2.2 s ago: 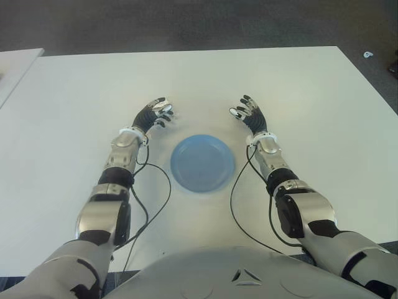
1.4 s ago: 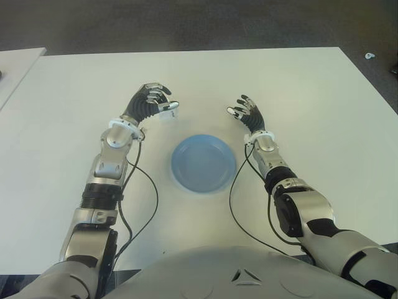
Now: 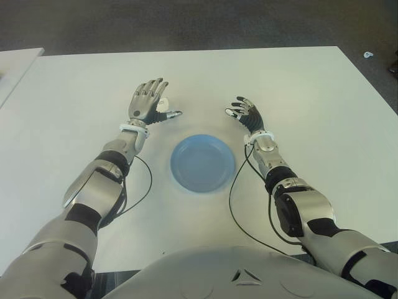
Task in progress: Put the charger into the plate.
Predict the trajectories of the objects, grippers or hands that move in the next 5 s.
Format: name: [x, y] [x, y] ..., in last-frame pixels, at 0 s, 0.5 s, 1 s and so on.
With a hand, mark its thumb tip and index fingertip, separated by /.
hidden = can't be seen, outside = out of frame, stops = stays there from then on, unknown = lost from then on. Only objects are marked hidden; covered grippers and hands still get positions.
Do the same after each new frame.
white charger: [165, 110] [165, 110] [164, 110] [156, 108] [153, 107] [154, 108] [165, 111] [169, 114] stops
left robot hand: [181, 113]/[167, 83] [180, 120]/[170, 91] [173, 129]/[165, 103] [167, 122]/[155, 101] [165, 117]/[150, 99] [165, 117]/[151, 99] [165, 133]/[163, 106] [153, 145]/[162, 117] [141, 155]/[157, 127] [133, 164]/[150, 137] [135, 164]/[152, 135]

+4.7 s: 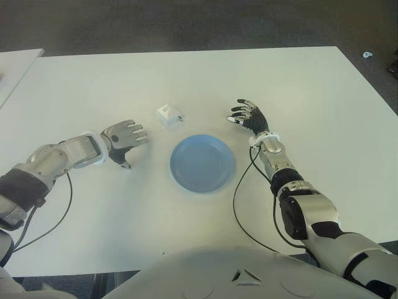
left robot hand: [129, 168]/[147, 141] [139, 162]/[154, 131] [159, 146]/[164, 116] [176, 131]/[169, 104] [178, 127]/[166, 104] [180, 125]/[167, 103] [181, 123]/[168, 103] [181, 121]/[167, 102] [180, 121]/[165, 103] [178, 120]/[163, 103] [177, 120]/[160, 104]

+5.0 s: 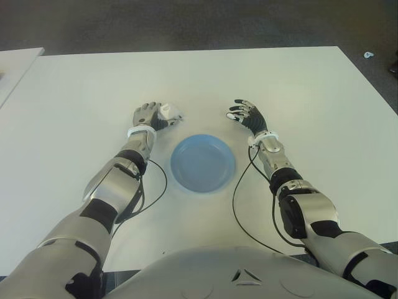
white charger: [169, 113] [169, 114] [169, 114] [168, 114] [166, 112] [168, 109] [167, 106] [168, 100] [177, 102] [183, 111] [191, 132]
left robot hand: [177, 120]/[160, 104] [177, 121]/[160, 104] [177, 122]/[160, 105] [175, 121]/[159, 104] [172, 120]/[155, 101] [173, 117]/[156, 98] [173, 115]/[156, 97] [175, 111]/[157, 92] [182, 116]/[167, 92] [187, 126]/[175, 99] [191, 147]/[185, 118]

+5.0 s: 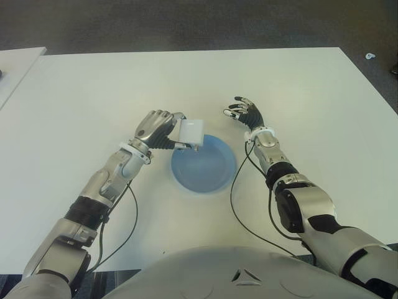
white charger: [191, 132] [195, 143] [199, 149] [199, 153] [193, 155] [189, 155] [187, 155] [190, 156] stops
left robot hand: [191, 147]/[185, 118] [192, 157]/[190, 128] [197, 163]/[194, 132] [196, 166]/[194, 136] [192, 166]/[188, 134] [188, 160]/[184, 122] [185, 154]/[180, 112] [184, 150]/[180, 111] [184, 144]/[179, 107] [177, 126]/[171, 94] [159, 104]/[149, 89]
right robot hand: [224, 111]/[235, 98] [225, 110]/[236, 98] [225, 109]/[236, 97] [228, 105]/[238, 96] [235, 103]/[242, 95] [239, 103]/[244, 96] [242, 103]/[245, 97] [241, 103]/[244, 97] [240, 103]/[244, 97] [238, 104]/[242, 97] [237, 106]/[242, 97]

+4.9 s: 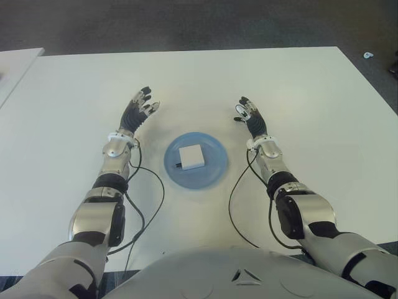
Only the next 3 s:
left robot hand: [159, 103]/[149, 88] [159, 108]/[150, 94] [159, 112]/[151, 100] [161, 118]/[153, 104] [166, 125]/[157, 108] [165, 132]/[155, 114] [165, 130]/[155, 112]
right robot hand: [237, 106]/[242, 97] [237, 108]/[242, 98] [236, 110]/[243, 99] [236, 112]/[243, 100] [237, 114]/[244, 101] stops

